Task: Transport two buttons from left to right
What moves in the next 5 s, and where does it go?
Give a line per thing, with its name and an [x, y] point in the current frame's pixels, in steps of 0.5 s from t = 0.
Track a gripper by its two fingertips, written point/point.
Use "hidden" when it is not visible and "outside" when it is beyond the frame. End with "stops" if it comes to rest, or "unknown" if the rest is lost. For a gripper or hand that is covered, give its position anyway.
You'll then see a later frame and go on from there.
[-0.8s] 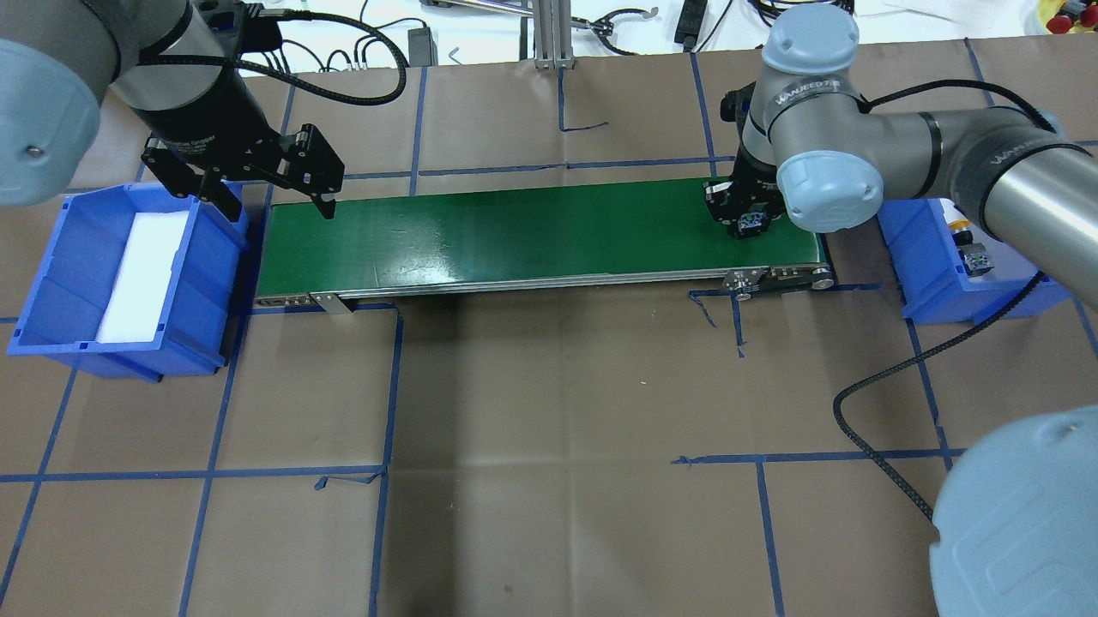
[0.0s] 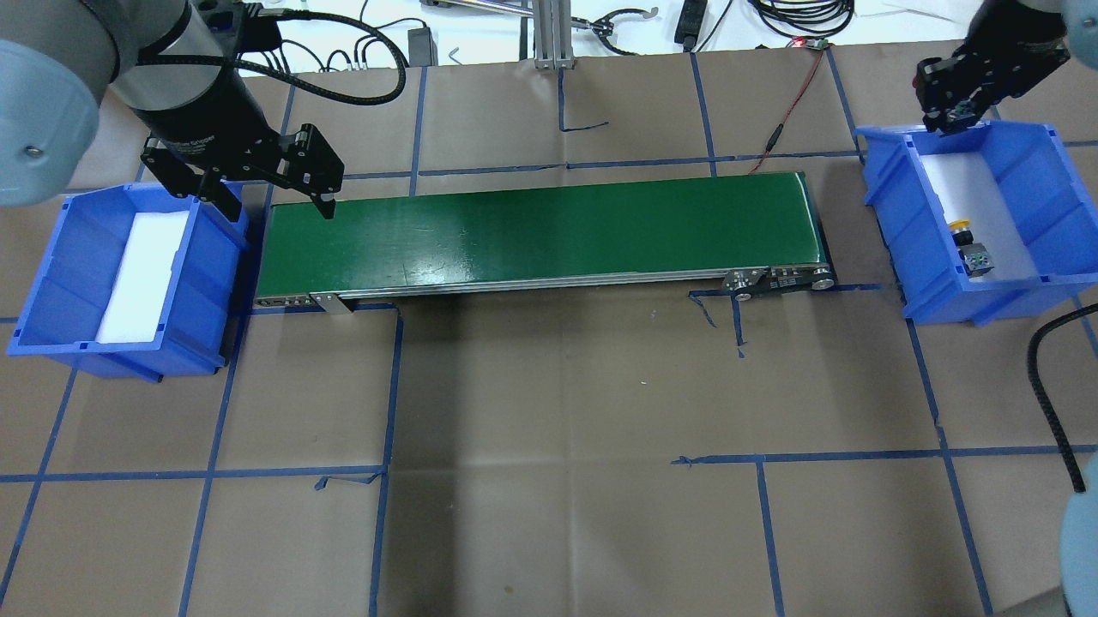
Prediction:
red-capped push button: [942, 108] [971, 126] [983, 144] [957, 159] [948, 173] stops
robot's right gripper: [931, 124]/[966, 118] [1003, 144]/[1034, 139] [984, 161]/[1012, 158] [953, 178]/[980, 176] [941, 195]/[967, 193] [935, 188]/[976, 185] [939, 166]/[1000, 160] [975, 103]/[1048, 91] [913, 98]/[998, 90] [760, 159]/[849, 154] [741, 214]/[834, 213]

